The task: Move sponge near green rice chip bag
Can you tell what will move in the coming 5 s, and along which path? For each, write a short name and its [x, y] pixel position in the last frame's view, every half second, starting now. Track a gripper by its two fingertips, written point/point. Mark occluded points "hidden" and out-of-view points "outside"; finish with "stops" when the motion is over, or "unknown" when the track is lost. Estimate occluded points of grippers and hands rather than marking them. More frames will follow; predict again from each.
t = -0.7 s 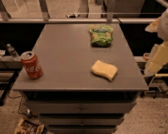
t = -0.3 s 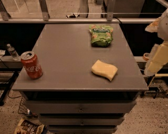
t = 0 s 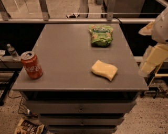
yellow sponge: [104, 70] [104, 70] [104, 70] [104, 70] [104, 70] [104, 69] [103, 68] [112, 61] [120, 53] [119, 51] [116, 45]
robot gripper: [141, 75]/[139, 32] [125, 75]/[123, 39] [117, 79]/[114, 46] [113, 83]/[110, 52] [112, 84]/[110, 55] [109, 81]/[108, 59] [107, 77]/[107, 63] [115, 69]/[115, 56] [124, 61]/[124, 48] [122, 59]/[123, 46] [119, 53]/[120, 41]

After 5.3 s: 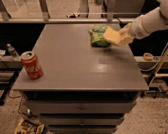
yellow sponge: [114, 37] [111, 32] [112, 32] [111, 31] [110, 30] [110, 32] [113, 35] [116, 37] [117, 38] stops
robot gripper: [116, 44]/[118, 32] [114, 39]/[115, 28] [114, 39]/[116, 28] [113, 38]/[115, 27] [111, 37]/[113, 27] [111, 38]/[113, 26] [110, 41]/[114, 24] [109, 44]/[115, 22] [109, 44]/[115, 21] [118, 41]/[126, 16] [127, 38]/[137, 11]

